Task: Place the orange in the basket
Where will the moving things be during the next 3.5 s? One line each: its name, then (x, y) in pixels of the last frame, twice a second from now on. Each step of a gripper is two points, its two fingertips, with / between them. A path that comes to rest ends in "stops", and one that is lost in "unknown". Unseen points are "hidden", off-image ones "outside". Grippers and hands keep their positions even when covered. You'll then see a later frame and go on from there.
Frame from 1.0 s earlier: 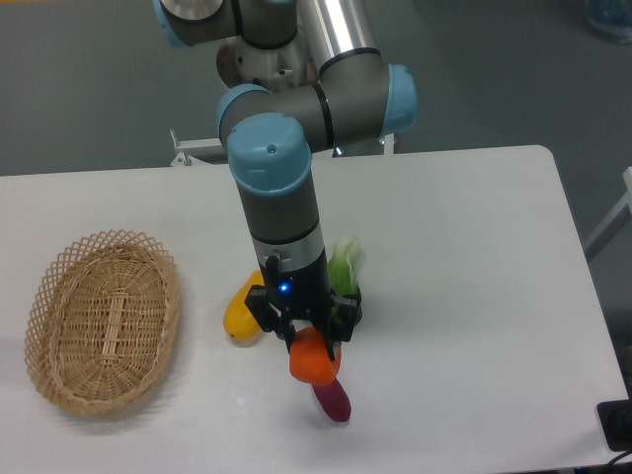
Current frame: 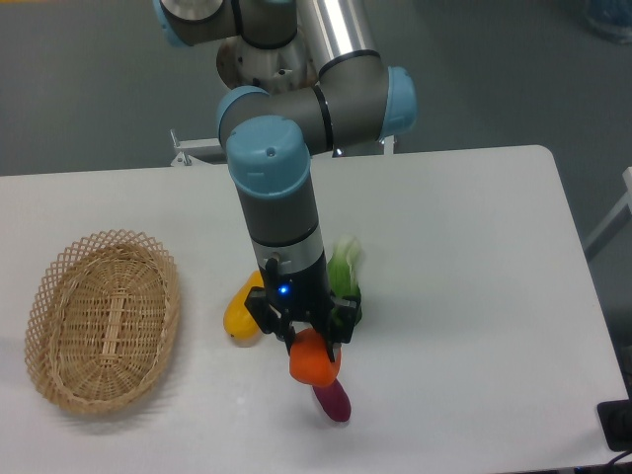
orange: (314, 359) (255, 355) (177, 334) (139, 313) (118, 303) (116, 306) stops
gripper: (330, 355)/(297, 350) (302, 361)/(269, 360) (193, 334)/(164, 327) (135, 302)/(112, 291) (127, 304)/(104, 291) (126, 307)/(101, 293) (127, 312)/(93, 292) (123, 318)/(80, 294)

